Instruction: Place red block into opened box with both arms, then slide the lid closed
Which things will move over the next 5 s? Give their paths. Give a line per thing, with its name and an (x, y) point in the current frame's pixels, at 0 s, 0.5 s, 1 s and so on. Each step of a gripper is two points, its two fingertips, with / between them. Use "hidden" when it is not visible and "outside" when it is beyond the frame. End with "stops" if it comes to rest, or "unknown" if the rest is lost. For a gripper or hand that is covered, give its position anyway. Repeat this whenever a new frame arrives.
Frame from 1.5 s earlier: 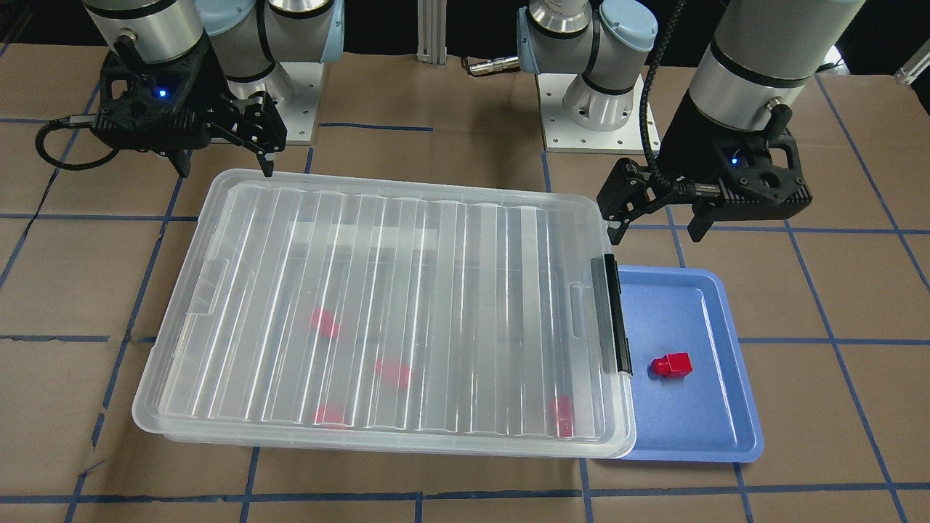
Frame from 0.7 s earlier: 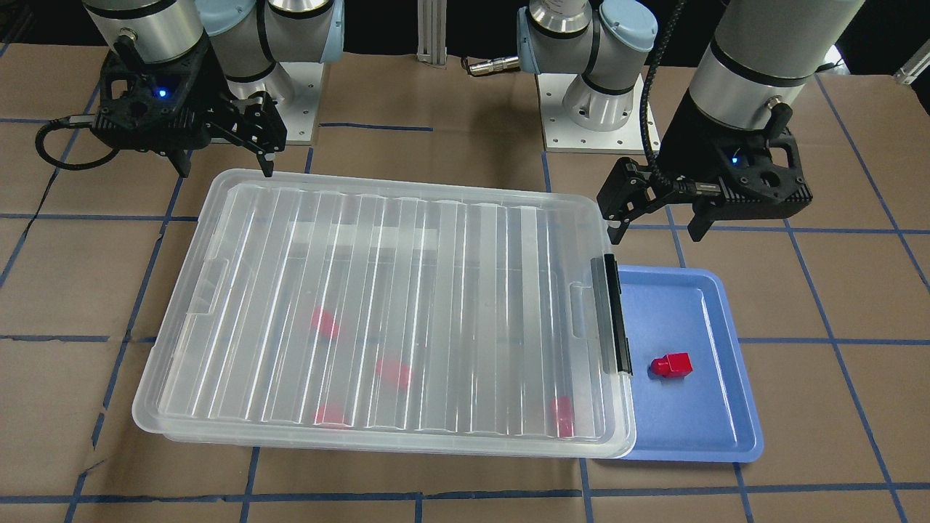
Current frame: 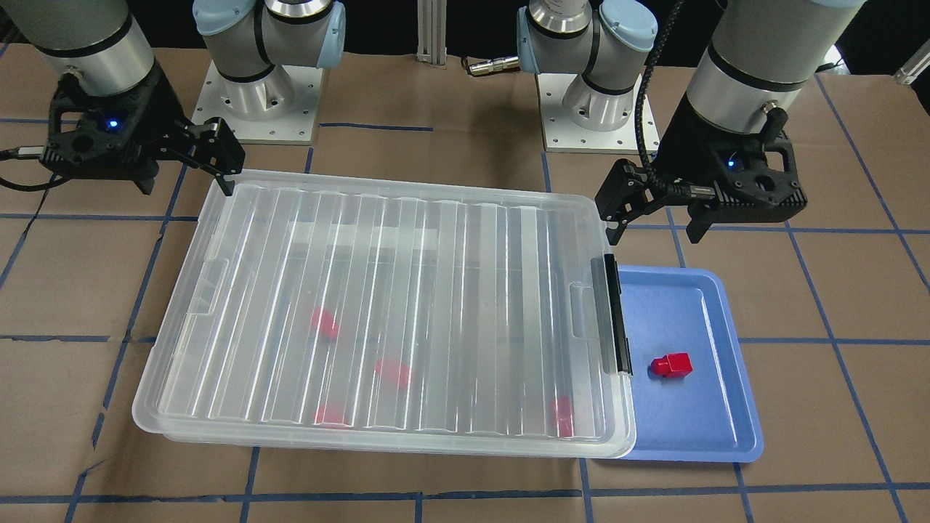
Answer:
clear plastic lid: (398, 305) (395, 305) (393, 305) (386, 305) (366, 304) (342, 302) (318, 301) (293, 299) (265, 297) (235, 294) (230, 293)
robot's left gripper: (688, 237)/(614, 239) (689, 237)/(615, 239) (688, 237)/(615, 239) (688, 236)/(615, 239) (688, 236)/(615, 238) (688, 236)/(615, 239) (688, 237)/(615, 239) (688, 237)/(615, 239) (686, 230)/(614, 233) (682, 225)/(611, 226) (701, 225)/(627, 212)
robot's right gripper: (229, 189)/(155, 188) (197, 230)/(128, 229) (211, 261)/(148, 259) (191, 263)/(129, 261) (175, 265)/(111, 265) (169, 266)/(104, 266) (136, 263)/(70, 265) (101, 257)/(35, 259) (63, 249)/outside (44, 243)/outside (22, 239)/outside

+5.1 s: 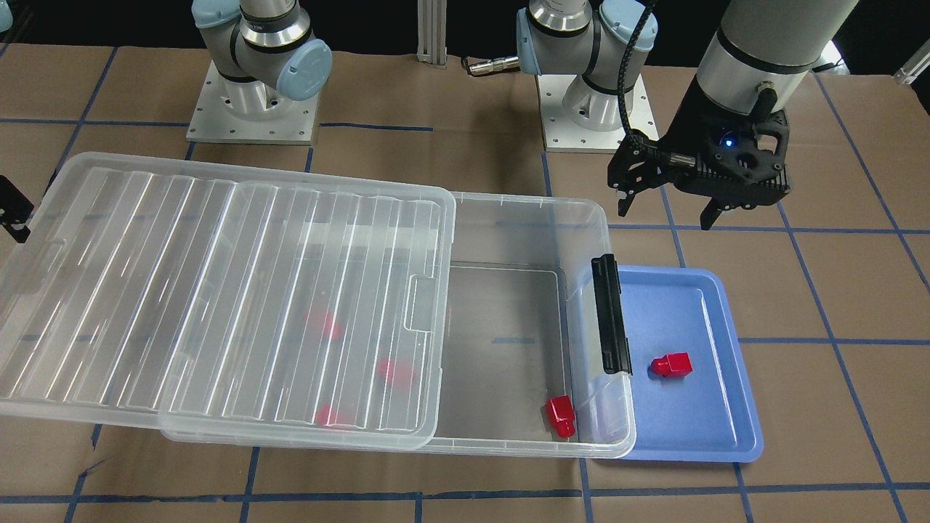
red block: (670, 365) (670, 365) (670, 365) (670, 365) (670, 365) (670, 365) (670, 365) (672, 361) (683, 339) (683, 319) (615, 307)
robot's left gripper: (707, 226)/(633, 211) (722, 244)/(654, 216) (745, 282)/(687, 246) (738, 320)/(694, 274) (713, 353)/(684, 302) (694, 372)/(674, 323) (687, 380)/(668, 331) (676, 378)/(664, 342) (678, 368)/(673, 348) (696, 325)/(690, 303) (627, 277)/(623, 254)
robot's right gripper: (18, 238)/outside (66, 223)/outside (196, 194)/(114, 189) (272, 167)/(191, 163) (259, 173)/(178, 168) (259, 179)/(180, 174) stops

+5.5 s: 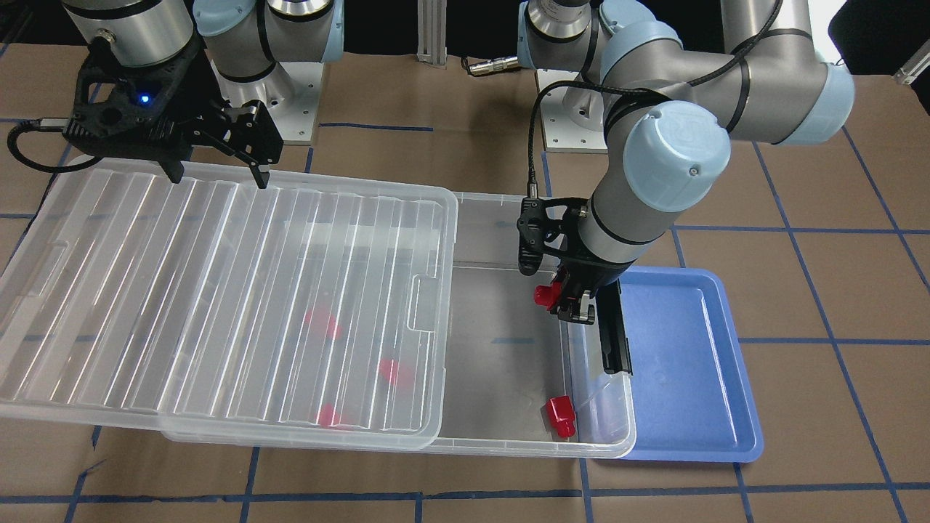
clear plastic lid: (232, 293) (232, 293) (232, 293) (232, 293) (232, 293) (232, 293) (232, 293) (232, 293) (232, 293) (240, 294) (255, 296)
red block: (552, 296) (531, 322) (515, 341) stops
robot's left gripper: (560, 305)/(560, 283) (536, 333)/(537, 313) (516, 353)/(517, 334) (520, 365)/(519, 321) (559, 347)/(546, 291) (601, 302)/(560, 246) (641, 290)/(573, 250) (661, 277)/(584, 252) (684, 247)/(606, 231) (696, 238)/(619, 223) (698, 245)/(621, 231)
robot's right gripper: (261, 182)/(183, 177) (261, 182)/(183, 177) (261, 182)/(183, 177) (261, 182)/(183, 177) (258, 182)/(180, 178) (152, 200)/(74, 194) (17, 222)/outside outside outside (4, 253)/outside (34, 256)/outside

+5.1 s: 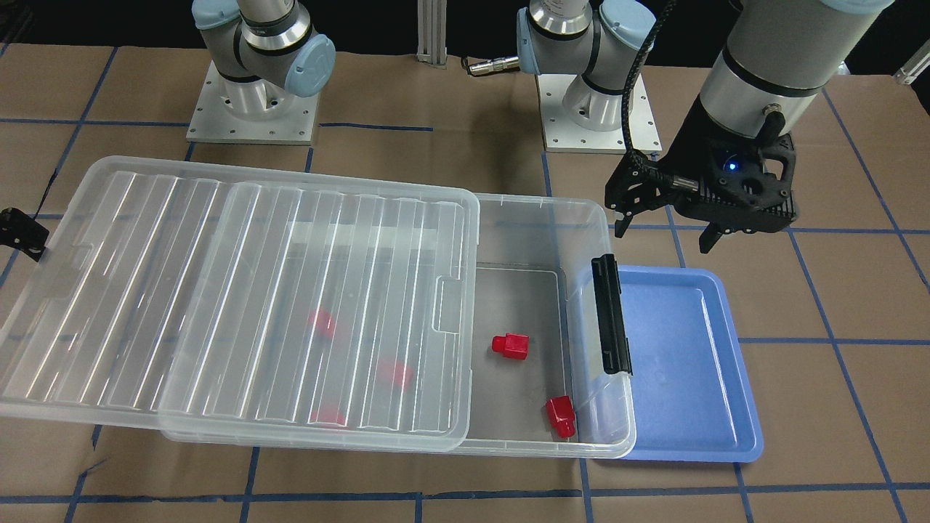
clear plastic lid: (259, 296) (279, 296) (298, 295) (313, 297) (328, 299) (343, 300) (360, 302) (377, 303) (391, 304) stops
robot's right gripper: (41, 256)/outside (69, 248)/(5, 245) (86, 249)/(21, 248) (104, 254)/(37, 256) (117, 256)/(52, 260) (135, 258)/(69, 265) (150, 259)/(85, 268) (166, 261)/(101, 270) (176, 262)/(111, 272) (157, 257)/(87, 266) (186, 214)/(109, 221)

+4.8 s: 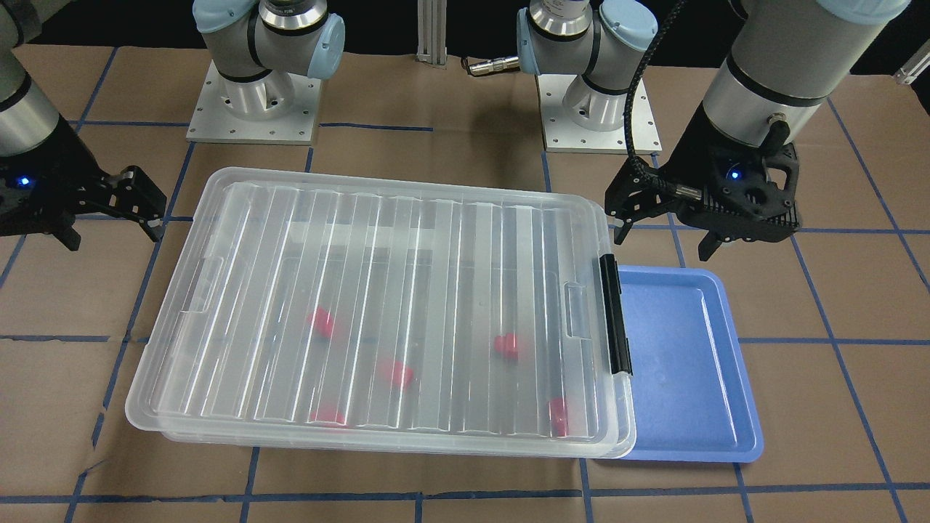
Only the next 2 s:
robot's right gripper: (159, 237)/(85, 245) (235, 197)/(157, 200) (256, 182)/(178, 180) (249, 174)/(169, 171) (258, 175)/(180, 174)

